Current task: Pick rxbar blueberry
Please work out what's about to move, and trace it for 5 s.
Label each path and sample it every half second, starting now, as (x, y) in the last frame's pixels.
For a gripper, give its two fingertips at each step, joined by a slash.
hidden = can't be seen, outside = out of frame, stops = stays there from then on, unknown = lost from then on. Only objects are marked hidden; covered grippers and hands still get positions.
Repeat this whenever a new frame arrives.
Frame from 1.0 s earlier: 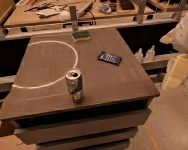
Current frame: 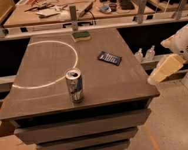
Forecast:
robot gripper: (150, 81)/(162, 43) (143, 78)/(153, 42) (137, 74)/(144, 42) (135, 74)/(143, 42) (132, 71)/(140, 42) (126, 69)/(135, 42) (119, 68)/(130, 43) (115, 68)/(125, 45) (112, 68)/(121, 49) (112, 67)/(118, 53) (112, 64)/(115, 56)

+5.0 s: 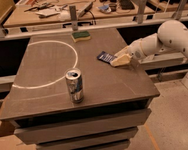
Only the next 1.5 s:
dark blue RXBAR snack bar: (109, 59) (107, 57) (103, 53) (98, 51)
robot gripper: (112, 64)/(115, 56) (111, 63)/(113, 54) (108, 59)/(109, 49) (104, 57)/(104, 46)

